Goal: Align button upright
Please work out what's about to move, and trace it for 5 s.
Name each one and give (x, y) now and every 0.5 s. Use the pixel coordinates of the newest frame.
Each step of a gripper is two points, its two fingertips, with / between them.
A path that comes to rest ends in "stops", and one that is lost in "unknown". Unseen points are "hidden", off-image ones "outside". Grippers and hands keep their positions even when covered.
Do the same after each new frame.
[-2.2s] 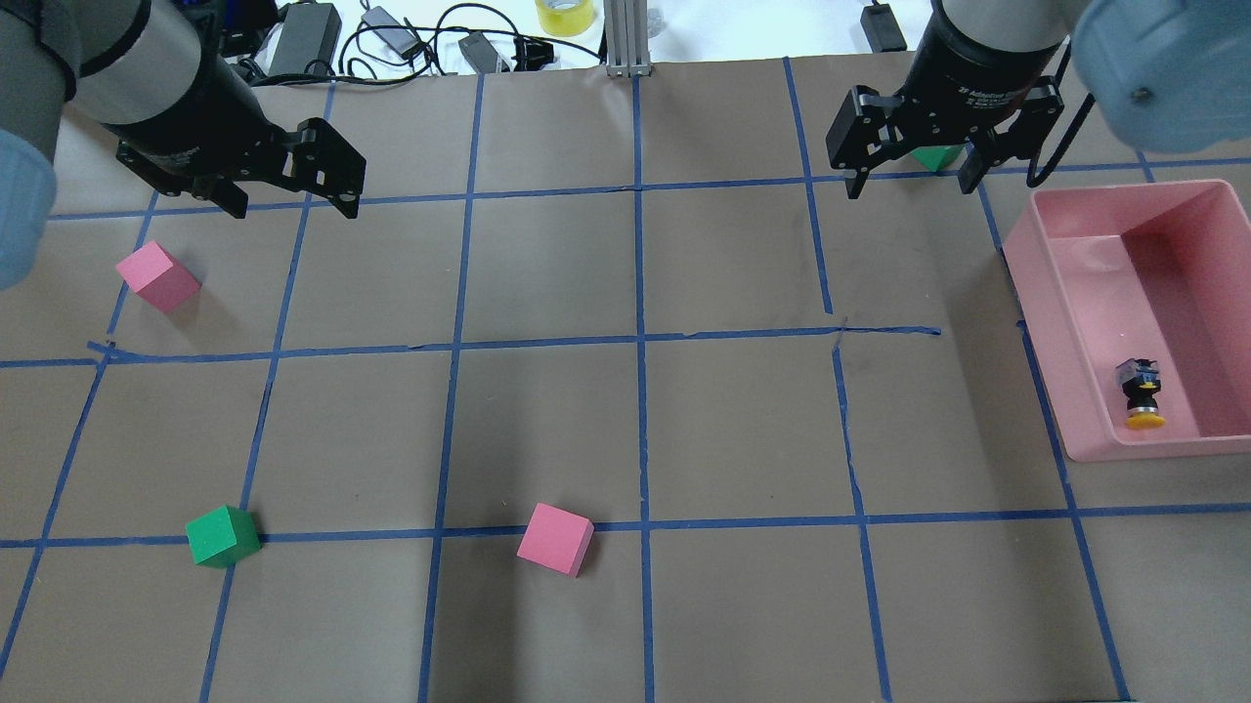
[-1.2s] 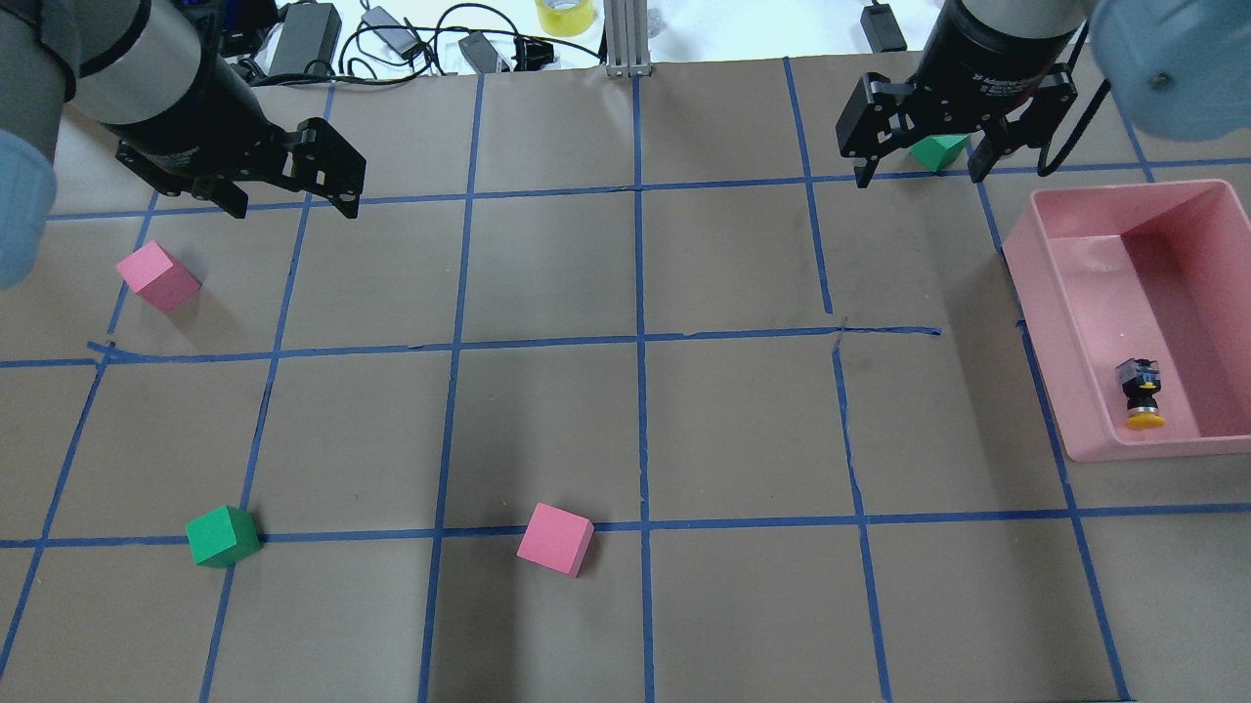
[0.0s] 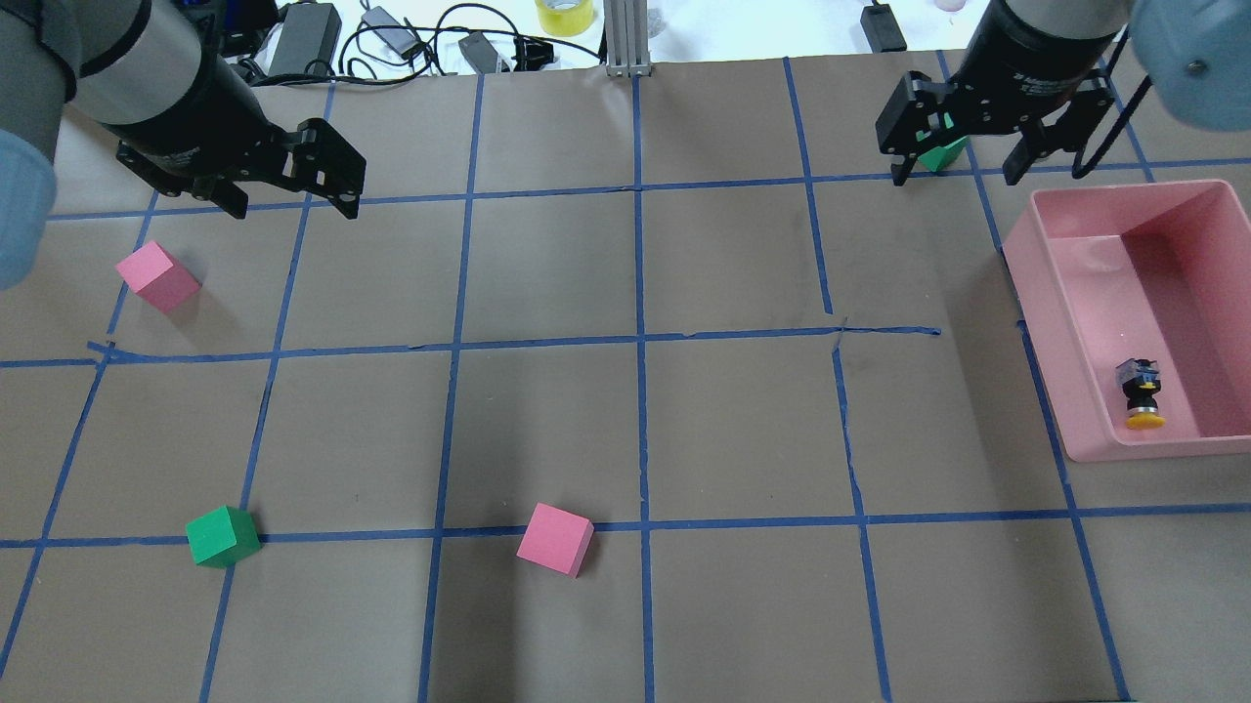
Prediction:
yellow-capped push button: (1142, 392) (1142, 392) (1142, 392) (1142, 392) (1142, 392) (1142, 392) (1142, 392) (1143, 393) (1158, 388) (1172, 361) (1154, 322)
robot's right gripper: (901, 177)/(1004, 177) (1069, 173)/(1168, 171) (1119, 225)/(1208, 224) (1109, 285)/(1191, 288) (1106, 314)/(1186, 316) (1107, 344)/(1186, 347) (1104, 361)/(1181, 366) (1111, 367)/(1183, 372) (1144, 359)/(1172, 361) (1168, 336)/(1197, 337) (1205, 300)/(1236, 301)

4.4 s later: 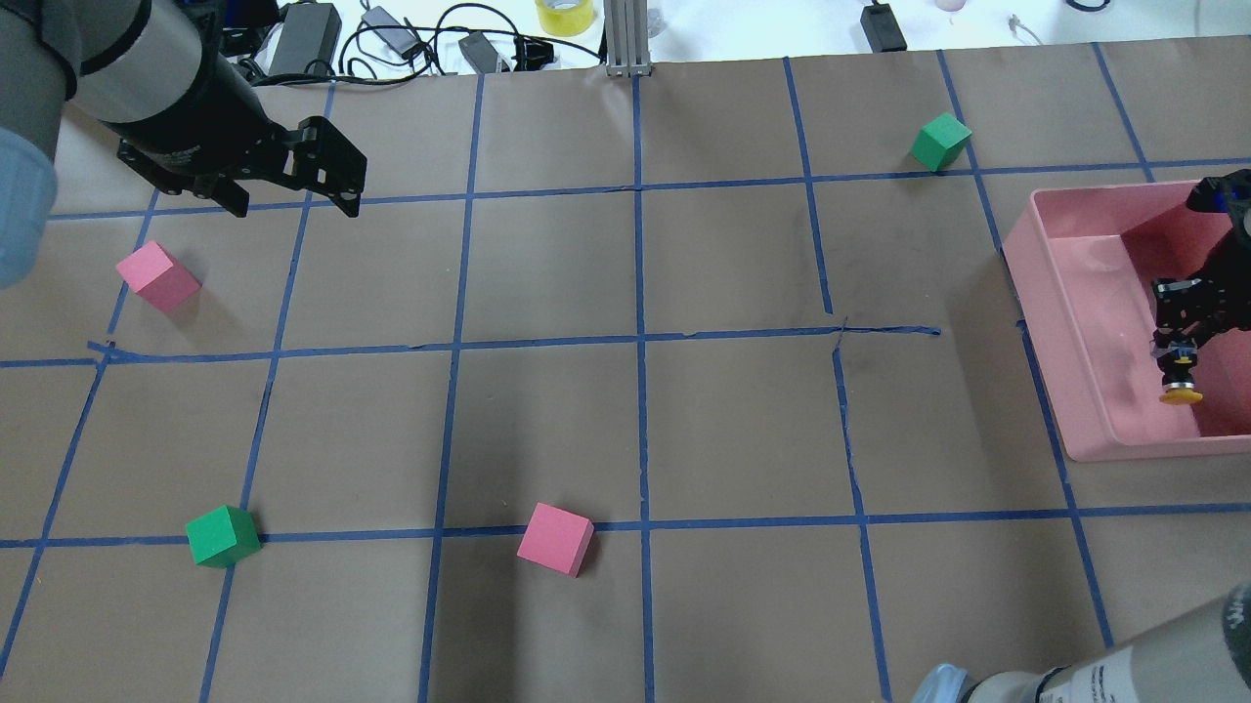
yellow-capped push button: (1177, 371) (1159, 332) (1140, 293) (1122, 254) (976, 231) (826, 219) (723, 223) (668, 231) (634, 247) (622, 263) (619, 273)
robot's right gripper: (1162, 342)/(1190, 344) (1195, 310)/(1226, 312) (1212, 274)/(1244, 275) (1107, 222)/(1139, 222) (961, 198)/(990, 198) (811, 185)/(837, 188) (711, 194)/(735, 197) (652, 203)/(675, 206) (625, 220)/(647, 222) (612, 243)/(635, 245) (604, 249)/(640, 251)

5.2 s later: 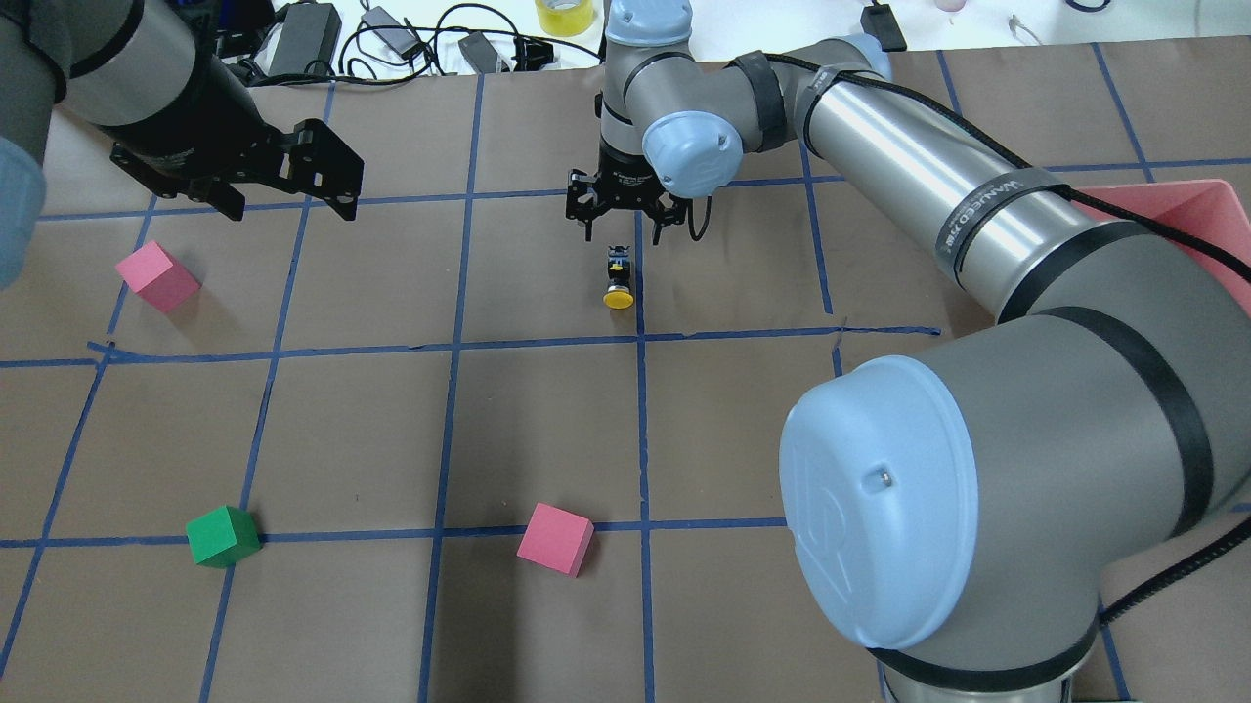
robot's left gripper: (246, 212)/(349, 210) (262, 215)/(363, 213) (336, 235)/(431, 229) (460, 251)/(543, 238) (535, 260)/(609, 245) (565, 275)/(634, 262) (573, 288)/(640, 275) (582, 292)/(646, 282) (587, 300)/(647, 291) (592, 298)/(644, 291) (604, 292)/(635, 288)
robot's right gripper: (595, 236)/(651, 240) (648, 201)/(721, 200) (770, 173)/(849, 173) (816, 165)/(898, 167) (837, 138)/(922, 139) (857, 107)/(943, 107) (860, 89)/(949, 90) (866, 88)/(957, 88) (869, 76)/(963, 74) (836, 116)/(928, 107) (833, 136)/(924, 127)

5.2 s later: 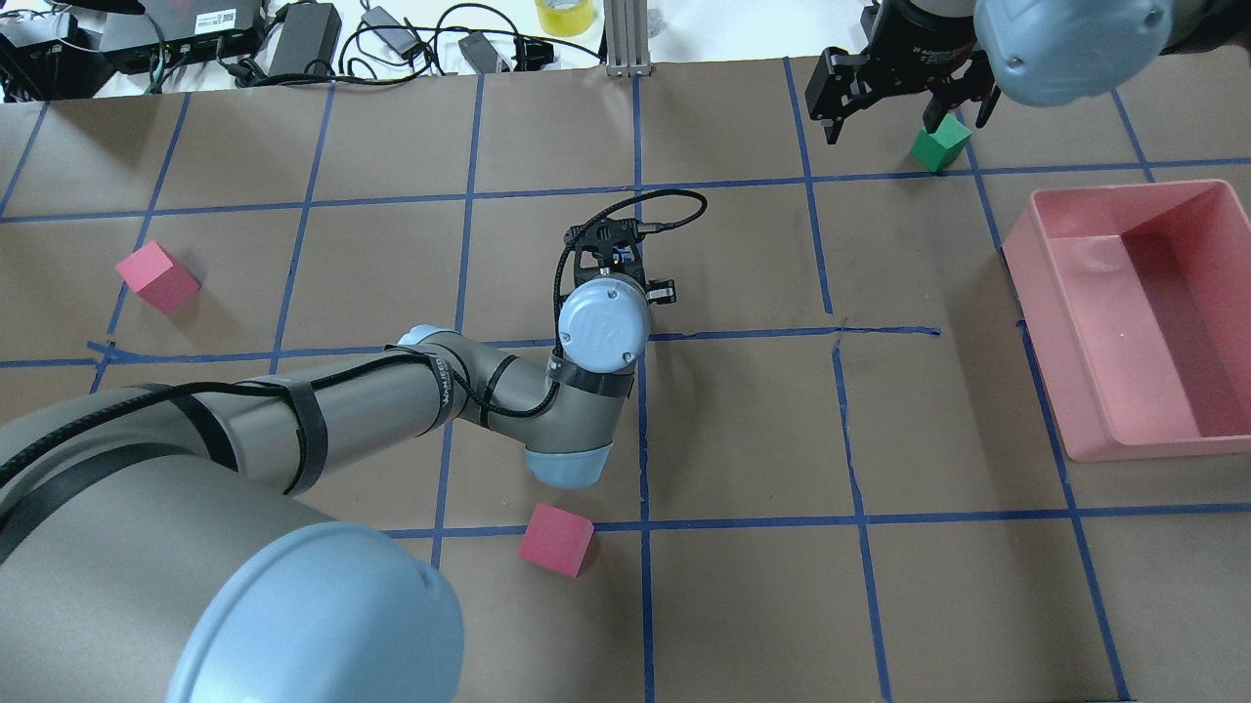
yellow-capped push button: hidden hidden hidden (571, 281) (494, 283) (437, 294) (415, 299) (412, 292) (407, 286) (406, 278) (414, 271)
robot's left gripper: (605, 290)/(634, 285) (606, 280)/(636, 275) (598, 289)/(630, 285) (554, 291)/(587, 286) (476, 296)/(510, 289) (420, 306)/(454, 299) (389, 313)/(421, 303) (393, 304)/(421, 288) (406, 304)/(429, 279) (401, 293)/(417, 265) (411, 286)/(424, 257)
robot's right gripper: (833, 135)/(924, 126) (839, 117)/(933, 108) (841, 118)/(936, 109) (841, 120)/(935, 111) (838, 127)/(932, 119) (839, 134)/(933, 126) (843, 143)/(937, 135) (842, 153)/(934, 145) stops

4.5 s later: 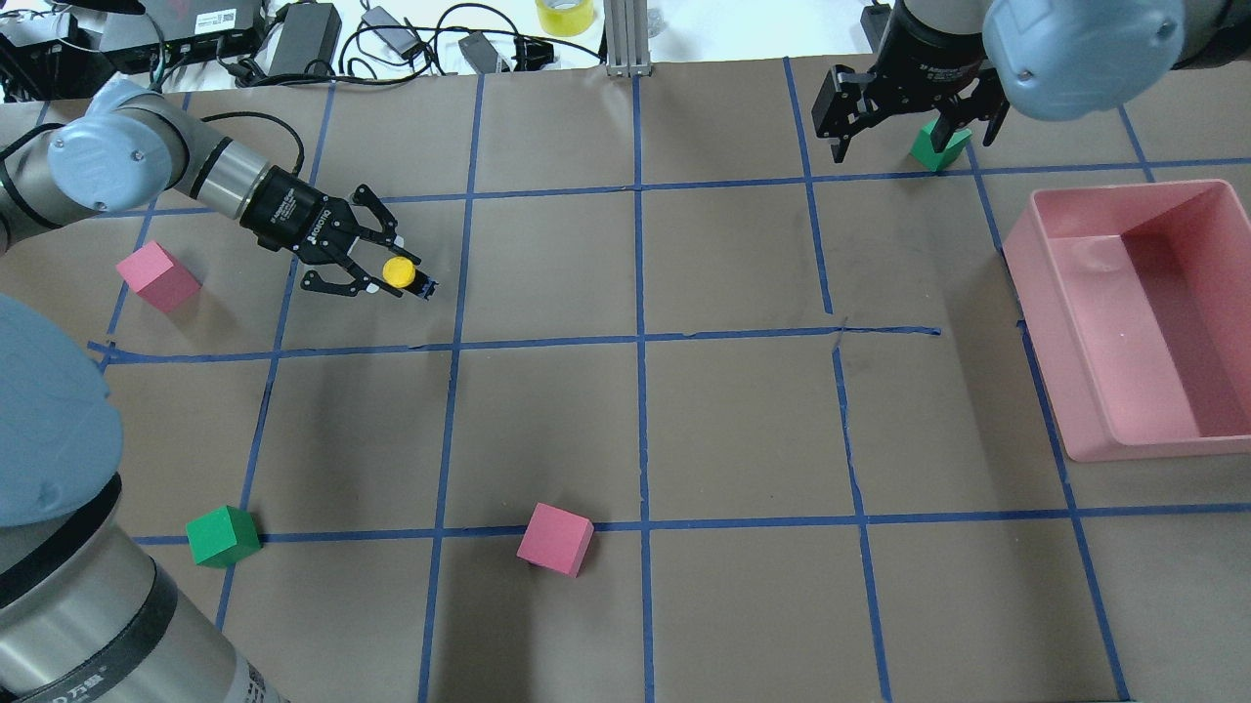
yellow-capped push button: (407, 277) (414, 271) (413, 278) (408, 282) (403, 292) (404, 291) (412, 285) (421, 278) (425, 279) (434, 274) (459, 266)
robot's left gripper: (402, 292)/(417, 264) (411, 287)/(424, 258) (409, 293)/(423, 264) (405, 298)/(419, 269) (398, 305)/(411, 277) (400, 303)/(411, 277) (411, 294)/(419, 269) (421, 283)/(427, 259) (426, 285)/(431, 260) (430, 279)/(435, 255) (473, 262)/(477, 238)
robot's right gripper: (840, 154)/(932, 146) (839, 160)/(931, 151) (834, 151)/(926, 143) (854, 156)/(950, 146) (872, 163)/(972, 151) (873, 161)/(974, 151) (867, 172)/(968, 167) (860, 180)/(960, 176) stops

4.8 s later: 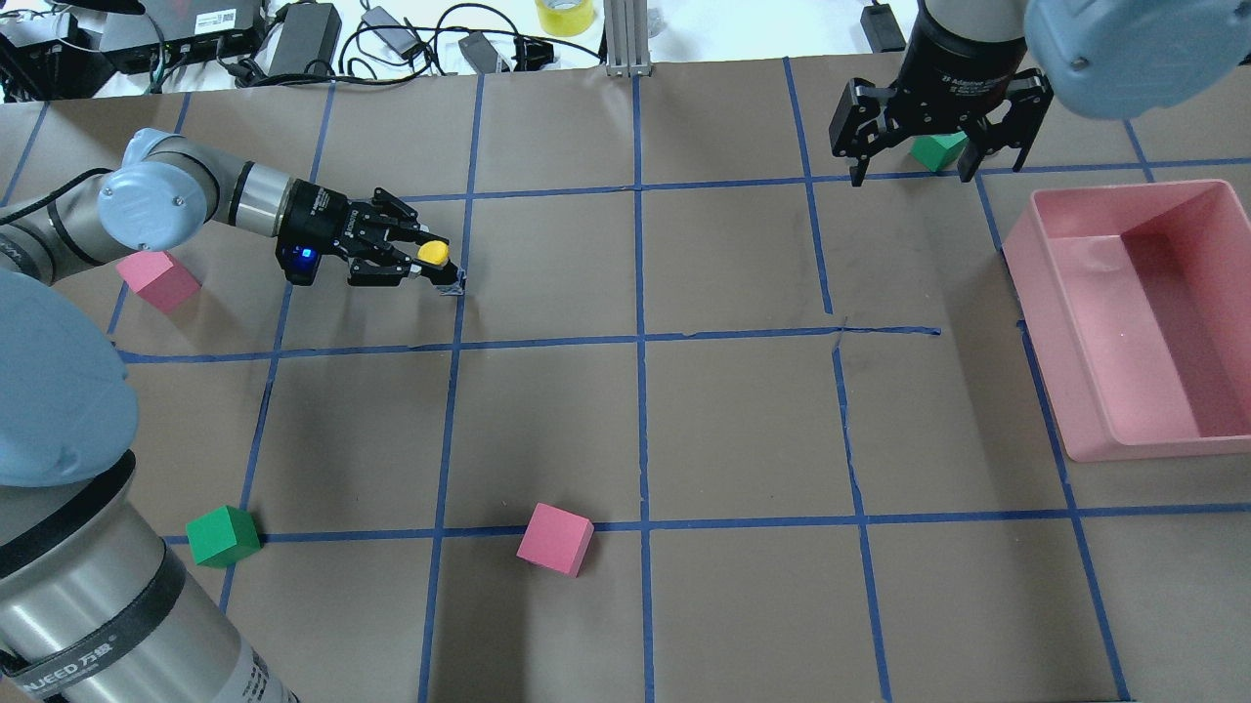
yellow-capped push button: (442, 268) (483, 263) (525, 259) (557, 256) stops
robot's left gripper: (444, 271)/(448, 247) (499, 260)/(502, 237) (538, 256)/(540, 233) (561, 257)/(562, 234) (563, 262)/(564, 238) (562, 262)/(563, 237) (555, 266)/(557, 222) (537, 265)/(542, 209) (495, 251)/(512, 182) (378, 262)/(436, 198) (262, 248)/(360, 221)

